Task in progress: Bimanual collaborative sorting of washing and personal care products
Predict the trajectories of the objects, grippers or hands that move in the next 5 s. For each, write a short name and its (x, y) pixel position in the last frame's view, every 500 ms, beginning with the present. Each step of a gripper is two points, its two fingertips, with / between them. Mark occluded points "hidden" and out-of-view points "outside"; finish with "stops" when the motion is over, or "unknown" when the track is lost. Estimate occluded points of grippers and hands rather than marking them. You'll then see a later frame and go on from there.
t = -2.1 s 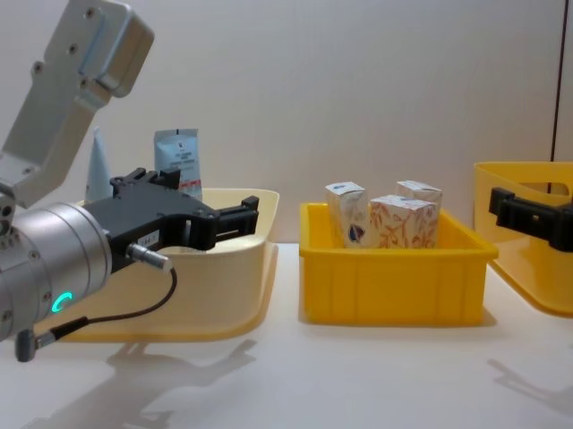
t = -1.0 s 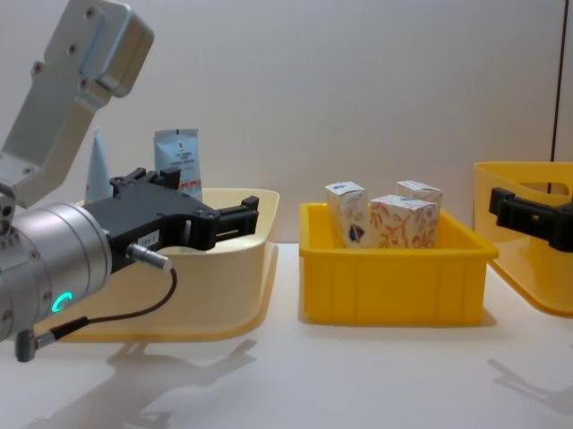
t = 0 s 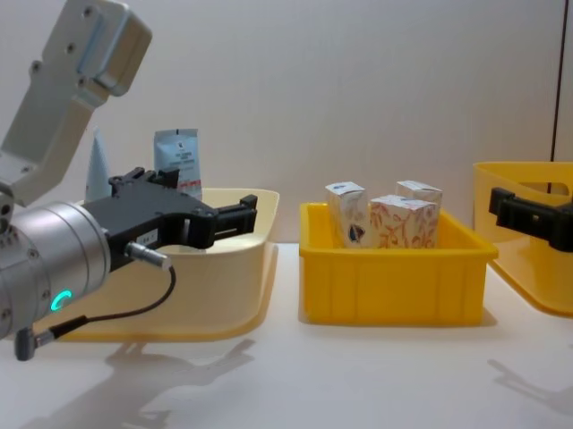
blue and white tube: (180, 205) (180, 205) (180, 205) (181, 205) (185, 204) (189, 203) (195, 195) (211, 153) (228, 111) (278, 82) (355, 73)
left gripper: (170, 178)/(250, 208) (149, 177)/(228, 199) (133, 188)/(208, 203) (132, 196)/(201, 208) (150, 192)/(205, 201) (167, 189)/(209, 195) (185, 177)/(215, 180) (204, 130)/(232, 130) (223, 84)/(249, 81) (274, 48)/(297, 43) (352, 36)/(372, 28)

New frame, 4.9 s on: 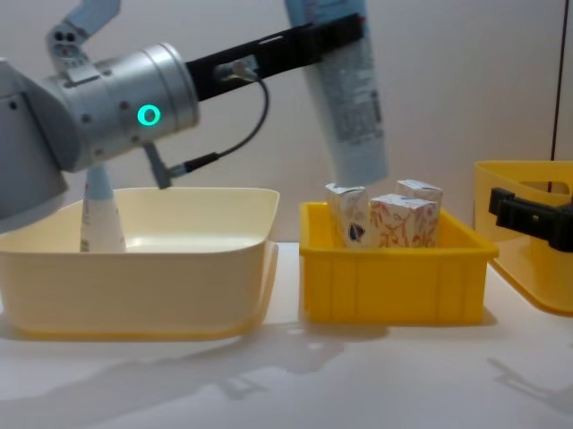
blue and white tube: (342, 72) (406, 81) (420, 85) (429, 88) (432, 88) (432, 88) (428, 88) (429, 87) (466, 72) (529, 42) (567, 22)
left gripper: (338, 35)/(359, 27) (407, 41)/(425, 34) (422, 44)/(440, 37) (432, 46)/(451, 40) (434, 46)/(453, 40) (434, 46)/(453, 40) (434, 46)/(453, 40) (412, 51)/(469, 34) (399, 54)/(479, 31) stops
right gripper: (497, 200)/(571, 192) (497, 200)/(571, 192) (493, 192)/(565, 181) (478, 182)/(546, 168) (436, 167)/(500, 148) (401, 161)/(459, 142) (397, 156)/(429, 145) (399, 153)/(428, 143) (437, 136)/(465, 128) (500, 96)/(528, 91) (553, 72)/(571, 70)

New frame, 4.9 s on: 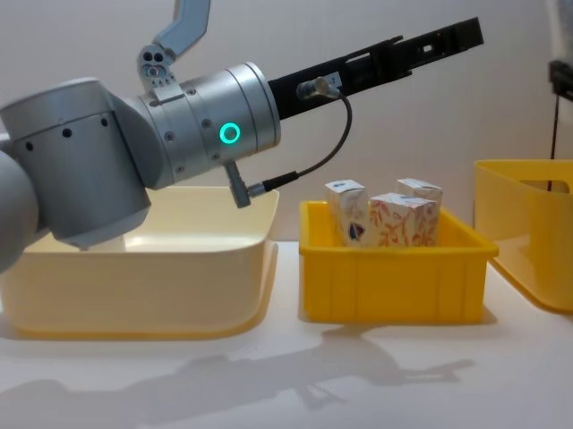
left gripper: (399, 54)/(479, 31) (399, 54)/(479, 31) (399, 54)/(479, 31) (399, 54)/(479, 31) (399, 54)/(479, 31) (399, 54)/(479, 31) (397, 58)/(475, 37) (351, 109)/(423, 104) (295, 151)/(367, 161) (235, 173)/(310, 195) (180, 178)/(259, 209)
right gripper: (553, 72)/(571, 70) outside outside outside (571, 161)/(571, 158) (571, 162)/(571, 158) (571, 110)/(571, 106) (565, 100)/(571, 96) (550, 122)/(571, 116) (521, 163)/(571, 156) (497, 199)/(571, 191)

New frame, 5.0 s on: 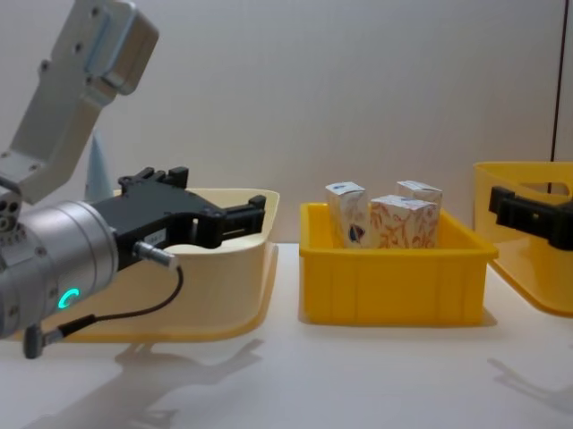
orange leaf-patterned soap box: (402, 237) (402, 237) (402, 237) (402, 237) (402, 237) (402, 237) (402, 237) (402, 237) (426, 193) (465, 119) (497, 61)
right gripper: (497, 199)/(571, 191) (496, 199)/(571, 191) (492, 195)/(571, 188) (469, 193)/(548, 184) (436, 199)/(510, 188) (406, 209)/(476, 196) (384, 219)/(449, 206) (382, 223)/(430, 213) (411, 175)/(449, 168) (456, 95)/(492, 91) (492, 31)/(526, 29)

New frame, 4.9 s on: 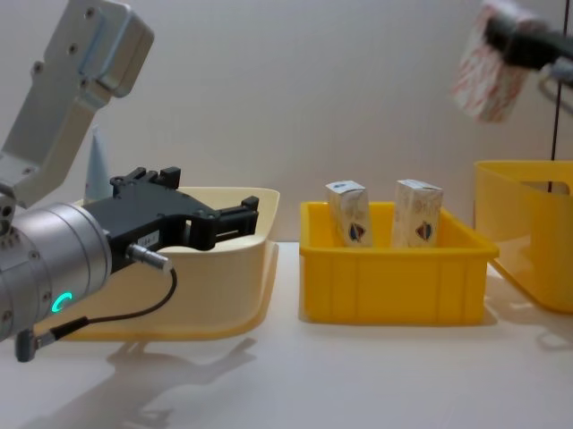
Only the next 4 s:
right gripper: (492, 31)/(526, 29) outside outside outside outside outside (562, 135)/(571, 132) (555, 129)/(571, 124) (549, 122)/(571, 117)

